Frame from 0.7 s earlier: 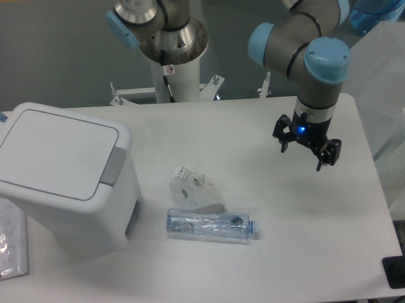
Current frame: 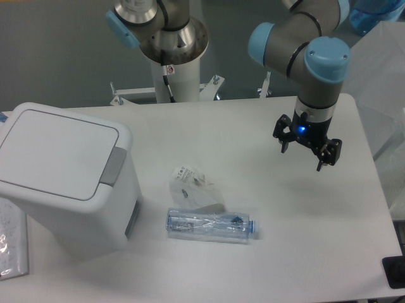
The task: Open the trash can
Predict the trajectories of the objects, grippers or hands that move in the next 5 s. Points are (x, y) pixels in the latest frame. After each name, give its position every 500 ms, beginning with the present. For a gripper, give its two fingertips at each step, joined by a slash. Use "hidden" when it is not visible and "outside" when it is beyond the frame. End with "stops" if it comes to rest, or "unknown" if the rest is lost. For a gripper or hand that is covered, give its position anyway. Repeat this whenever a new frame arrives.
white trash can lid: (56, 153) (56, 153) (56, 153) (56, 153) (56, 153) (56, 153) (56, 153) (56, 153) (55, 151) (44, 144) (25, 133)
gripper: (318, 167)/(285, 151) (300, 171)/(268, 154) (260, 183)/(227, 167) (219, 193)/(183, 174) (203, 198)/(162, 178) (178, 195)/(136, 172) (157, 198)/(115, 173) (158, 196)/(118, 173) (158, 197)/(118, 173) (158, 197)/(118, 173) (177, 196)/(137, 174)

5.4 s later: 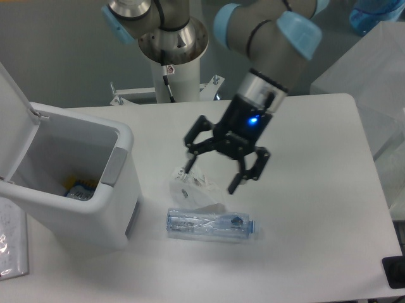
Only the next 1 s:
gripper: (226, 191)/(186, 172) (294, 183)/(253, 172) (335, 169)/(297, 157)

